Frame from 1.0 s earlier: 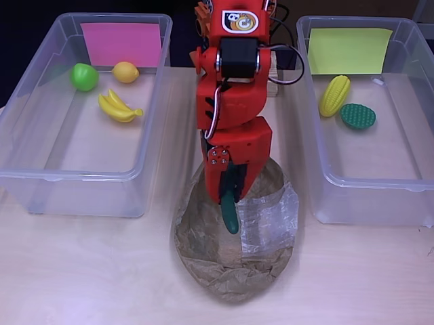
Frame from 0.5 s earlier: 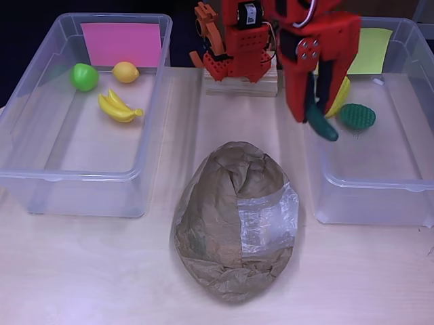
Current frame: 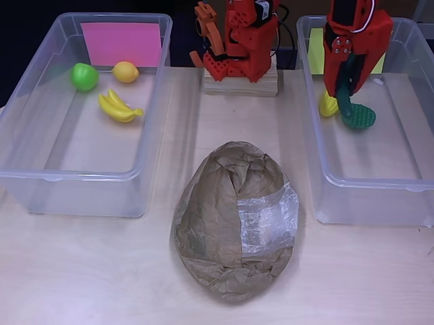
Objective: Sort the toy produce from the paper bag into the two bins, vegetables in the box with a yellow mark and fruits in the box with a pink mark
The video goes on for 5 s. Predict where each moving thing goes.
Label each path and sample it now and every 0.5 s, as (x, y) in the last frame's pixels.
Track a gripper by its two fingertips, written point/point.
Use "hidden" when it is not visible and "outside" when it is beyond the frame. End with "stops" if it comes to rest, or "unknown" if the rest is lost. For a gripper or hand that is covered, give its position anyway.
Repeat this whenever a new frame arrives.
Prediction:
dark green toy cucumber: (344, 91) (362, 108) (380, 125) (387, 131) stops
gripper: (352, 97)/(345, 98) (379, 121)/(373, 122) (400, 116)/(378, 119) (384, 106)/(364, 111) (325, 141)/(325, 141) (252, 152)/(251, 152) (226, 139)/(226, 139) (236, 135)/(236, 135) (241, 126)/(241, 126) (246, 126)/(246, 126) (246, 126)/(246, 126)

